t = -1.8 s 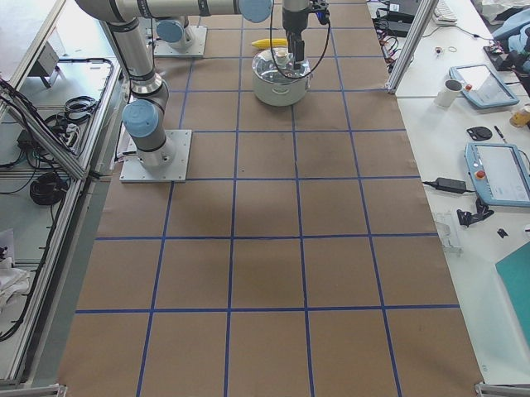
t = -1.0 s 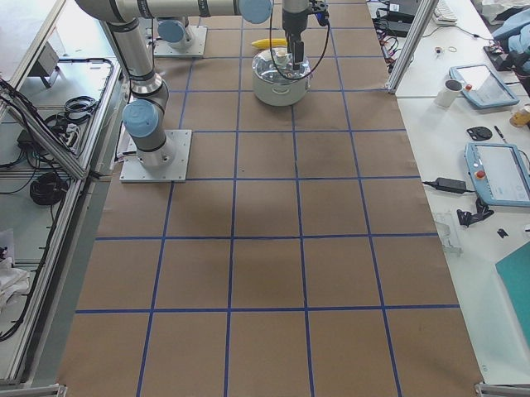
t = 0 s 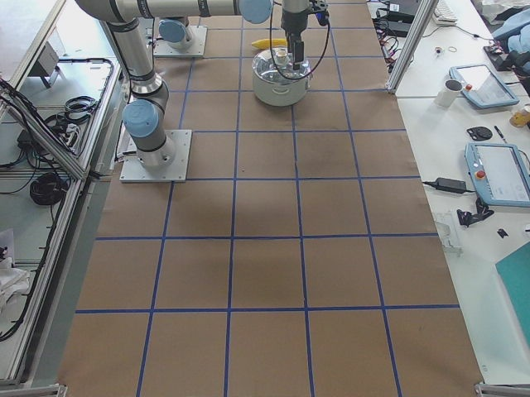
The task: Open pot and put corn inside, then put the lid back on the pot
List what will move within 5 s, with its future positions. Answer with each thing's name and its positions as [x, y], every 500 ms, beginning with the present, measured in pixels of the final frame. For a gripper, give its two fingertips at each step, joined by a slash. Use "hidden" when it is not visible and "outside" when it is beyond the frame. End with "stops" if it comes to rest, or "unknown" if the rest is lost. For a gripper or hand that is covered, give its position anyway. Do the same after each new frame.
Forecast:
yellow corn cob: [270, 43] [270, 43] [270, 43] [270, 43] [270, 43] [270, 43] [273, 37] [277, 30] [281, 24] hidden hidden
robot's left gripper: [285, 17]/[282, 28] [284, 20]/[282, 30] [283, 26]/[283, 35] [282, 32]/[283, 40] [281, 35]/[281, 43] [276, 39]/[276, 47] [276, 42]/[276, 46] [278, 38]/[279, 43] [287, 17]/[289, 20] outside outside
robot's right gripper: [291, 54]/[296, 69] [291, 54]/[297, 69] [292, 54]/[297, 69] [292, 54]/[298, 69] [291, 55]/[296, 71] [288, 55]/[293, 71] [288, 56]/[293, 71] [289, 57]/[294, 72] [288, 46]/[291, 60] [278, 44]/[279, 58] [277, 48]/[277, 62]

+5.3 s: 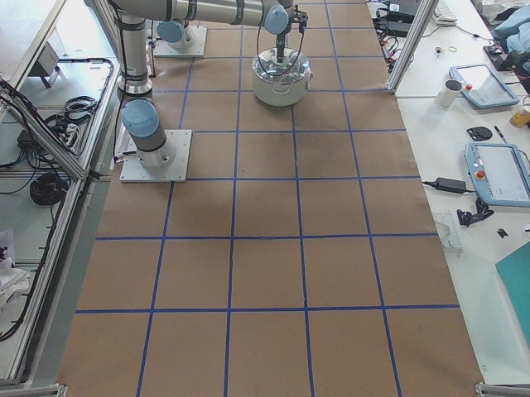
yellow corn cob: hidden hidden hidden hidden hidden hidden [288, 39] [287, 47] [284, 60] [282, 73] [282, 78]
robot's left gripper: outside outside outside outside outside [297, 2]/[298, 5] [295, 31]/[294, 34] [295, 49]/[295, 53] [291, 57]/[289, 60] [295, 44]/[293, 55] [298, 22]/[296, 34]
robot's right gripper: [280, 49]/[279, 62] [284, 52]/[283, 64] [284, 54]/[284, 63] [287, 52]/[286, 60] [290, 48]/[289, 56] [293, 58]/[293, 67] [290, 61]/[290, 69] stops

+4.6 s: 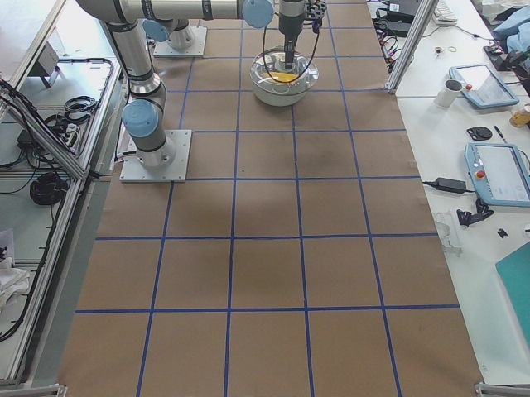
glass pot lid: [284, 73] [284, 73] [282, 68] [281, 63] [281, 59] [279, 61] stops
robot's left gripper: [295, 37]/[292, 49] [300, 14]/[299, 25] outside outside stops
robot's right gripper: [289, 60]/[289, 69] [289, 61]/[289, 69] [288, 59]/[287, 67] [284, 48]/[282, 56] [285, 49]/[283, 56] [282, 52]/[281, 59] stops

